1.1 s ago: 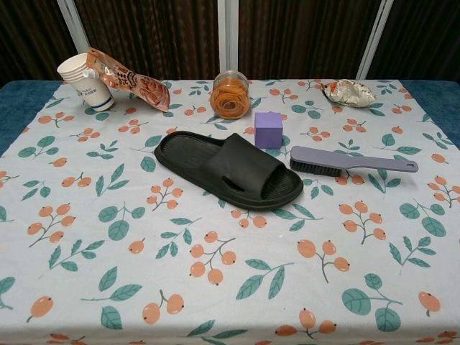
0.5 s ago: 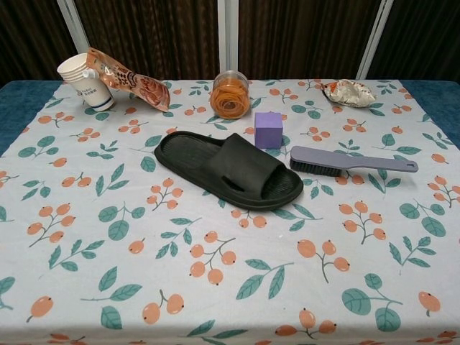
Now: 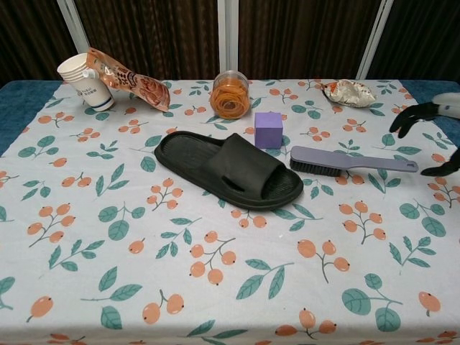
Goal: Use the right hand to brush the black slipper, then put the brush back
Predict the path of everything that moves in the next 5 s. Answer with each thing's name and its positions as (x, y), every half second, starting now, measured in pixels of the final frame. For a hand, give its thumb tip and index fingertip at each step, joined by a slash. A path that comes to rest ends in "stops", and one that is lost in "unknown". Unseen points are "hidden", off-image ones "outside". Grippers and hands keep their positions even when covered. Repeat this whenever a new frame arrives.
purple-grey shoe brush: (348, 162) (348, 162) (348, 163) (350, 163) (350, 155) (350, 138) (367, 98) (382, 51) (367, 60) (354, 81) (320, 109)
left robot hand: outside outside outside outside outside outside outside (78, 132)/(130, 65) (144, 160)/(193, 116) (162, 170)/(203, 131) (167, 172)/(202, 138)
right robot hand: (422, 172)/(391, 131) (384, 182)/(364, 156) (376, 190)/(362, 169) (365, 189)/(360, 173) (355, 175)/(357, 163) (355, 154)/(358, 148) (381, 116)/(375, 108) (397, 75)/(392, 65) (382, 83)/(377, 73) (368, 102)/(363, 92) (334, 126)/(328, 116)

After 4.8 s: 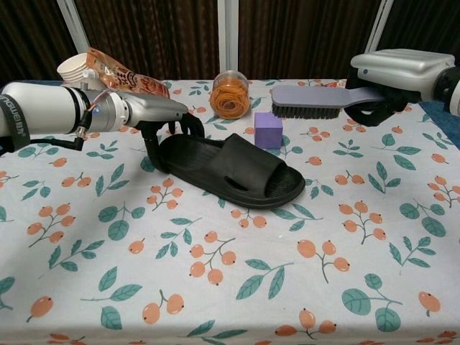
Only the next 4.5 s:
purple-grey shoe brush: (339, 98) (290, 126) (297, 165) (283, 131) (298, 154) (279, 144) (337, 135) (373, 142) (367, 165) (367, 165)
left robot hand: (167, 172)/(201, 138) (167, 172)/(203, 137) (161, 168)/(200, 135) (160, 168)/(199, 135) (157, 169)/(197, 136) (157, 168)/(197, 135) (154, 149)/(196, 105) (127, 116)/(163, 55) (34, 98)/(63, 24) outside
right robot hand: (354, 117)/(348, 108) (304, 139)/(298, 129) (314, 170)/(305, 152) (298, 142)/(291, 129) (313, 162)/(305, 147) (291, 155)/(285, 144) (346, 148)/(344, 134) (382, 160)/(379, 137) (406, 191)/(358, 129) outside

